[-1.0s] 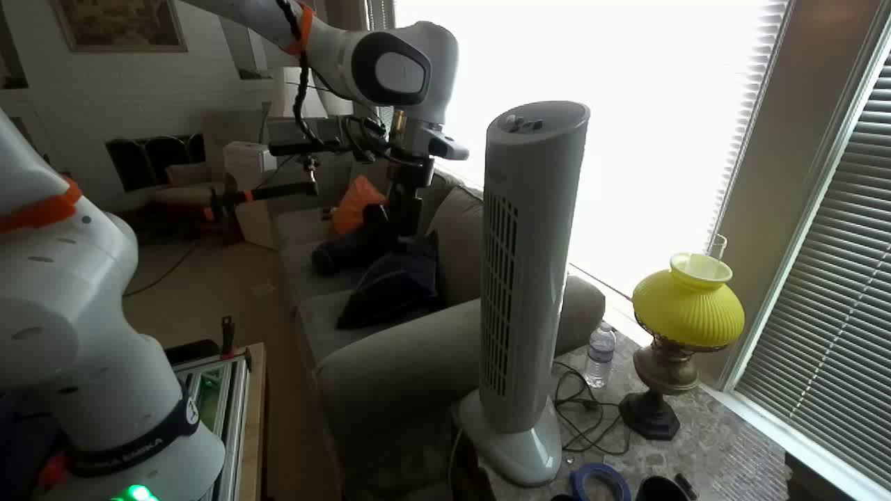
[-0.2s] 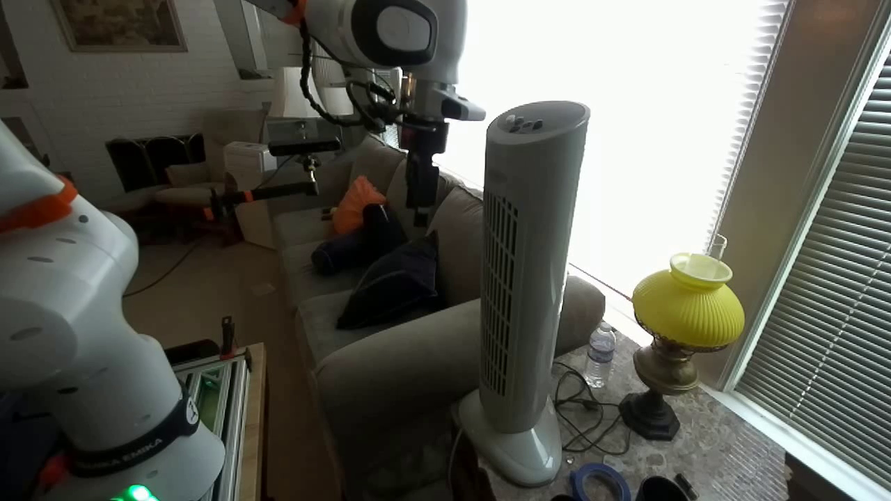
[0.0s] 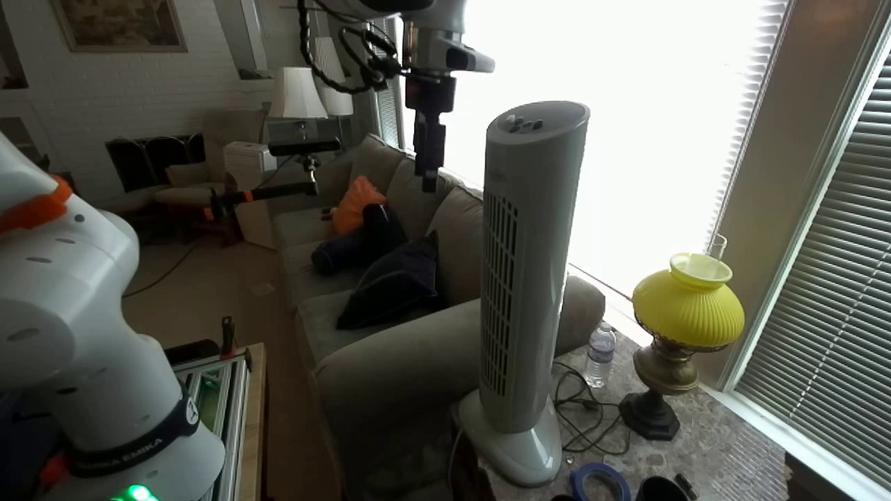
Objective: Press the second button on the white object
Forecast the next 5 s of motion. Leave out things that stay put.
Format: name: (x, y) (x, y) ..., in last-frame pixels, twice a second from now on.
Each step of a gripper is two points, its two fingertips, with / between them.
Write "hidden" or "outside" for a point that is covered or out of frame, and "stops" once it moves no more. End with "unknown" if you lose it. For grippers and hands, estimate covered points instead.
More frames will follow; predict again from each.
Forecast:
gripper: (429, 194)/(420, 179) (477, 103)/(467, 98) (545, 69)/(537, 69) (521, 90)/(520, 90) (518, 87)/(517, 87) (523, 89)/(523, 89) (526, 103)/(526, 103) (526, 110)/(525, 110) (523, 117)/(523, 117) (519, 120)/(519, 120) (517, 112)/(517, 112)

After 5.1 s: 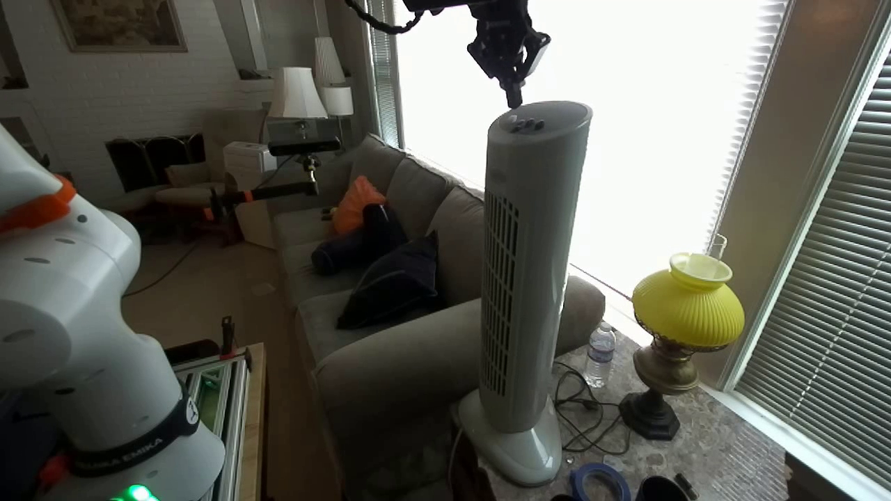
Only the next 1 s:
gripper: (516, 107)/(516, 107) (480, 82)/(463, 81) (445, 108)/(418, 99)

